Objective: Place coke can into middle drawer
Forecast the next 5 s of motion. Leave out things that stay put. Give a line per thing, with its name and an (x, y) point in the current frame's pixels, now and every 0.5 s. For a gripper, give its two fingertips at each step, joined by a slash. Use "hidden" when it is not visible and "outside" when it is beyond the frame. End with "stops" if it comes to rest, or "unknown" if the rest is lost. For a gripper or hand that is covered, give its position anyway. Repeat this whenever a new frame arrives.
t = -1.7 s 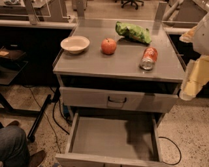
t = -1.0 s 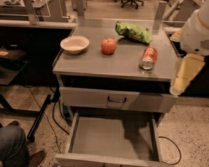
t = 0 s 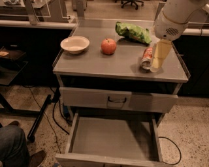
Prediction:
robot gripper: (154, 70)/(153, 32) (154, 67)/(156, 33) (155, 64)/(158, 33) (155, 61)/(160, 34) (153, 62)/(158, 35) (145, 66)/(149, 41) (144, 70)/(148, 46) (144, 70)/(148, 48) (144, 70)/(147, 51) (145, 68)/(147, 55) (146, 68)/(148, 56)

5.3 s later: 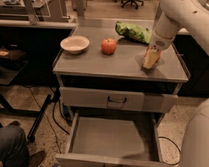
red coke can: (152, 57) (157, 61) (159, 65) (158, 72) (157, 87) (154, 93) (151, 99) (146, 111) (143, 114) (142, 118) (139, 126)
robot gripper: (147, 68)/(149, 56) (150, 72)/(153, 59) (151, 76)/(154, 64) (152, 84)/(154, 71) (151, 100)/(153, 85) (149, 107)/(150, 91) (146, 113)/(148, 98) (141, 122)/(142, 108) (138, 125)/(140, 112) (136, 129)/(138, 116) (133, 134)/(135, 123)

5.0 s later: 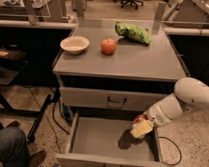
red coke can: (139, 126) (138, 128) (136, 130) (133, 134) (131, 136) (127, 138) (122, 142) (120, 143) (117, 141) (116, 138) (115, 139)
robot gripper: (133, 134)/(135, 123) (132, 136)/(134, 125) (130, 137)/(132, 127) (126, 140)/(128, 130) (124, 142)/(126, 132) (120, 144)/(123, 135) (115, 145)/(117, 138) (113, 147)/(116, 139) (110, 145)/(113, 138) (108, 142)/(111, 134) (107, 143)/(110, 136)

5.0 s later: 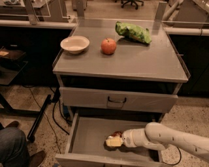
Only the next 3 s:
red coke can: (115, 139) (114, 139) (113, 141) (112, 145) (111, 146) (111, 146) (109, 146)
robot gripper: (107, 143)/(110, 136) (106, 142)/(109, 135) (105, 144)/(108, 137) (104, 149)/(107, 141) (104, 150)/(107, 143) (103, 151)/(107, 142) (101, 153)/(106, 141)

